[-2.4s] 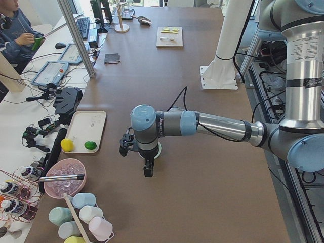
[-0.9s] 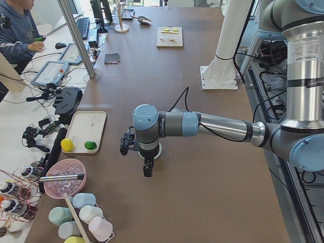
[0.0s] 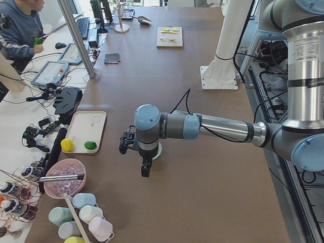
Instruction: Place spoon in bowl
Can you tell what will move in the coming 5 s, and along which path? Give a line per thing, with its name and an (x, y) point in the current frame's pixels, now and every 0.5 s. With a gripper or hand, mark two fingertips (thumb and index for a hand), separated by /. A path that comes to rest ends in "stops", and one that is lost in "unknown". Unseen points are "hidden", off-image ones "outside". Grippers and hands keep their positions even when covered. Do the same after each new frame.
hand on the left: (40, 45)/(43, 46) (40, 45)/(43, 46) (40, 45)/(43, 46) (39, 43)/(42, 44) (35, 32)/(37, 33) (30, 20)/(32, 22) (31, 18)/(34, 21) (32, 18)/(37, 21) (33, 18)/(39, 21) (28, 14)/(33, 18) (23, 11)/(28, 15)
hand on the right: (42, 36)/(46, 37) (42, 35)/(46, 37) (42, 35)/(47, 36) (42, 32)/(47, 34) (39, 22)/(43, 23) (37, 11)/(40, 12) (36, 13)/(40, 14) (36, 16)/(39, 18) (35, 19)/(39, 21) (29, 15)/(30, 18) (24, 12)/(23, 15)
robot's left gripper: (147, 174)/(151, 156) (148, 176)/(152, 157) (149, 173)/(153, 155) (144, 166)/(148, 148) (140, 166)/(145, 149) (145, 162)/(149, 147) (144, 168)/(148, 153) (143, 168)/(146, 154) (144, 163)/(146, 154) (146, 157)/(146, 156) (145, 131)/(145, 130)
robot's right gripper: (166, 9)/(165, 6) (166, 9)/(165, 6) (166, 9)/(165, 6) (165, 10)/(163, 6) (165, 11)/(163, 7) (163, 14)/(162, 10) (164, 15)/(162, 12) (164, 16)/(162, 13) (164, 16)/(162, 14) (164, 16)/(162, 14) (159, 18)/(158, 15)

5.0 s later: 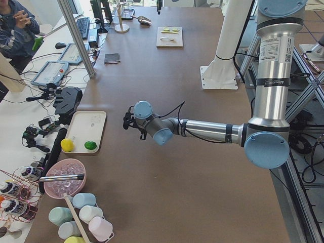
light green bowl: hidden (150, 89) (157, 74) (160, 71) (162, 69) stops
white spoon: (167, 38) (167, 38) (167, 38) (167, 38) (167, 38) (167, 38) (167, 38) (167, 38) (167, 38) (164, 38) (160, 45)
robot's left gripper: (145, 134)/(145, 133) (150, 98)/(150, 98) (159, 81)/(159, 81) (162, 76)/(162, 75) (163, 77)/(163, 76) (163, 76)/(163, 76) (163, 78)/(163, 73) (163, 79)/(163, 73) (163, 79)/(162, 74) (162, 79)/(162, 72) (156, 94)/(157, 84)
robot's right gripper: (159, 17)/(158, 15) (157, 25)/(157, 22) (160, 33)/(160, 29) (162, 36)/(162, 32) (163, 38)/(163, 34) (164, 40)/(164, 36) (165, 41)/(165, 38) (166, 41)/(166, 39) (166, 41)/(166, 41) (164, 41)/(164, 40) (157, 46)/(157, 45)

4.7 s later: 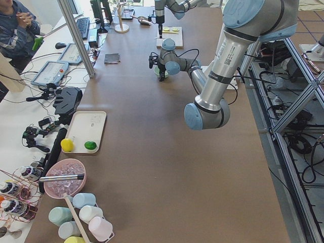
white spoon: (162, 38) (158, 49) (156, 59) (157, 63) (158, 68) stops
hand on the left: (24, 13)/(30, 16) (21, 11)/(27, 12) (19, 10)/(24, 9) (18, 10)/(23, 9) (17, 10)/(22, 9) (16, 10)/(20, 8) (15, 10)/(19, 8) (15, 9)/(19, 7) (15, 9)/(19, 7) (16, 10)/(20, 9) (19, 13)/(23, 13)
hand on the right: (27, 13)/(24, 16) (25, 12)/(26, 13) (23, 11)/(27, 12) (23, 10)/(27, 11) (22, 10)/(26, 10) (21, 10)/(24, 10) (19, 10)/(22, 9) (19, 9)/(22, 9) (19, 9)/(22, 9) (20, 10)/(22, 11) (22, 13)/(23, 15)
robot's left gripper: (160, 82)/(160, 75) (153, 101)/(155, 90) (148, 109)/(152, 98) (148, 109)/(151, 99) (147, 111)/(151, 101) (144, 116)/(148, 105) (138, 133)/(144, 120) (144, 155)/(150, 140) (149, 166)/(153, 149) (154, 169)/(157, 151) (157, 164)/(160, 147)
robot's right gripper: (161, 41)/(161, 40) (156, 51)/(156, 50) (154, 62)/(154, 61) (156, 67)/(156, 66) (156, 68)/(157, 66) (154, 62)/(157, 56) (156, 41)/(156, 35) (156, 23)/(155, 18) (161, 14)/(159, 10) stops

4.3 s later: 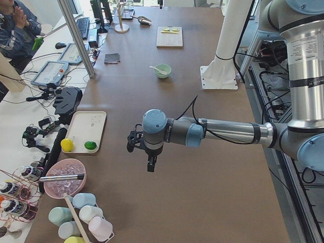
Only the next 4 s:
hand on the left: (15, 9)/(19, 7) (18, 12)/(22, 11) (20, 15)/(25, 15) (22, 17)/(27, 19) (23, 19)/(28, 20) (19, 14)/(23, 15) (15, 9)/(19, 10) (11, 5)/(15, 6) (12, 6)/(16, 7)
hand on the right: (19, 9)/(22, 9) (21, 12)/(23, 13) (23, 15)/(24, 17) (25, 18)/(24, 20) (26, 19)/(25, 21) (32, 24)/(33, 26) (38, 30)/(40, 32) (43, 34)/(47, 36) (43, 34)/(47, 36)
robot's left gripper: (151, 168)/(155, 151) (156, 166)/(159, 149) (157, 164)/(160, 147) (158, 166)/(160, 148) (156, 165)/(159, 147) (156, 165)/(159, 148) (157, 169)/(159, 152) stops

